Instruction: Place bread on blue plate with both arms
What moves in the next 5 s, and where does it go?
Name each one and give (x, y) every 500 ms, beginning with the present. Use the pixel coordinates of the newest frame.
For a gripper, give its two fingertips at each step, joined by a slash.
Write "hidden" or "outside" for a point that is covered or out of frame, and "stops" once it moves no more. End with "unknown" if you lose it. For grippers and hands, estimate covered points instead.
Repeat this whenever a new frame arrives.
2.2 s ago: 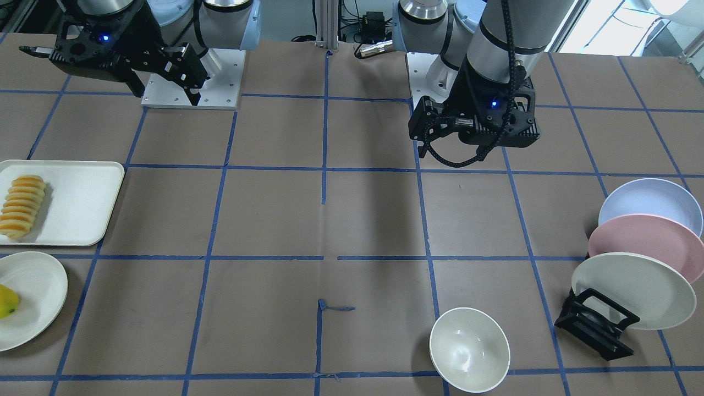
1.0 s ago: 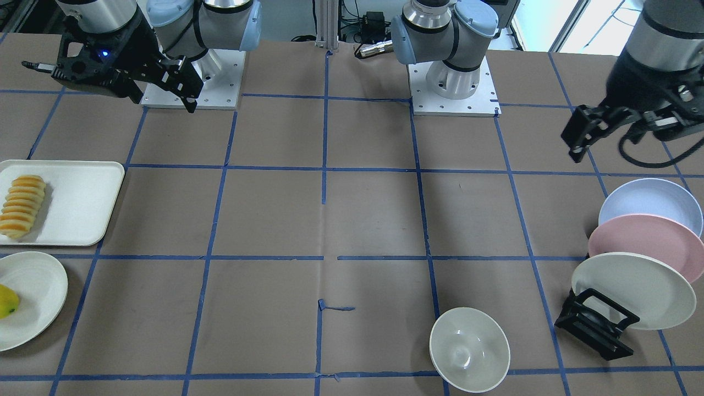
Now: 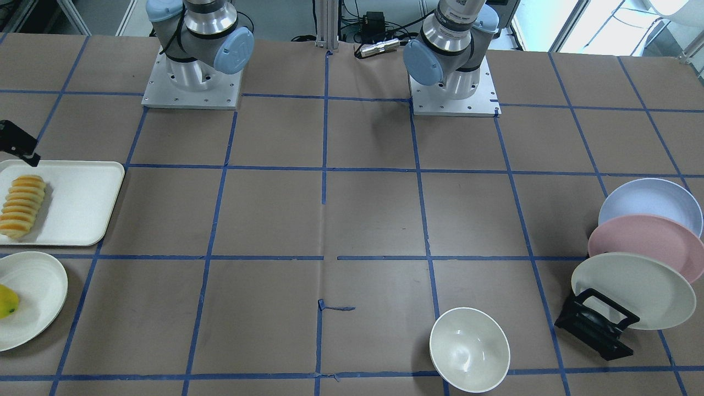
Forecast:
ridged yellow bread: (22, 206) (22, 206) (22, 206) (22, 206) (20, 206) (16, 205) (12, 205) (10, 201) (13, 189) (17, 177) (43, 170)
blue plate: (650, 212) (650, 212) (650, 212) (650, 212) (652, 212) (657, 213) (662, 213) (660, 204) (639, 170) (619, 135) (567, 136)
robot's left gripper: outside outside/(701, 206) (701, 182)/(684, 211) (697, 178)/(682, 204) (692, 185)/(682, 202) (690, 188)/(683, 201) (687, 193)/(686, 194) (697, 187)/(697, 187) outside (684, 98)/(684, 98) (610, 128)/(610, 128)
robot's right gripper: (38, 162)/outside (8, 190)/outside (11, 206)/outside (25, 212)/outside (40, 209)/(4, 206) (43, 210)/(10, 206) (29, 209)/(21, 208) (7, 208)/(0, 208) outside (5, 183)/outside (36, 171)/(29, 171)

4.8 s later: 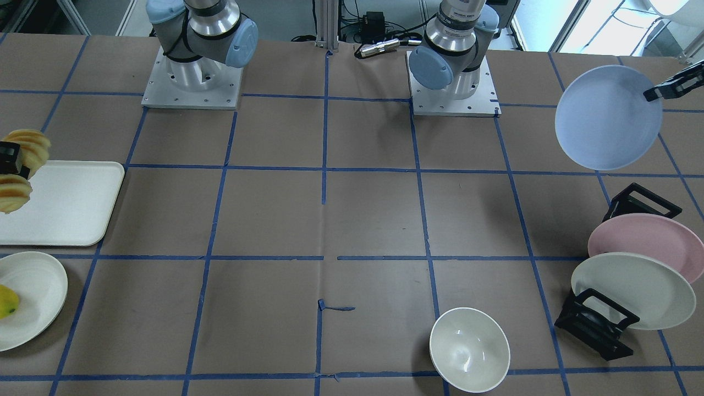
ridged yellow bread: (19, 171) (69, 169) (119, 168) (169, 166) (228, 188) (289, 212) (320, 226) (326, 233) (327, 240) (325, 245) (317, 248)
blue plate: (608, 118) (522, 156) (435, 195) (349, 233) (335, 246) (328, 257) stops
robot's left gripper: (647, 98)/(647, 98) (560, 170)/(560, 170) (438, 222)/(438, 222) (386, 232)/(386, 232) (373, 248)/(373, 248) (396, 258)/(376, 259) (428, 248)/(388, 252) (442, 208)/(397, 212) (471, 150)/(422, 156) (480, 137)/(428, 139) (484, 158)/(430, 155)
robot's right gripper: (25, 175)/(19, 175) (62, 166)/(55, 166) (127, 160)/(120, 160) (178, 168)/(172, 167) (240, 197)/(233, 196) (290, 215)/(284, 214) (320, 225)/(315, 224) (333, 246)/(328, 245) (332, 246)/(327, 245) (340, 248)/(319, 244) (343, 245)/(303, 237)

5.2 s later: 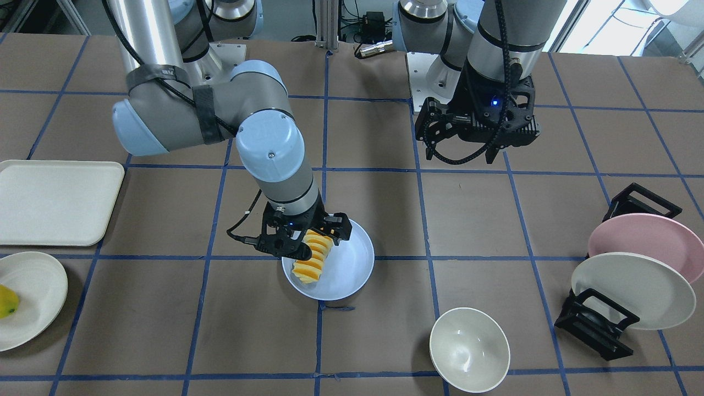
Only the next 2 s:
robot's right gripper: (335, 240)/(294, 232) (256, 209)/(211, 199) (181, 149)/(130, 140) (160, 131)/(107, 119) (188, 125)/(135, 117)

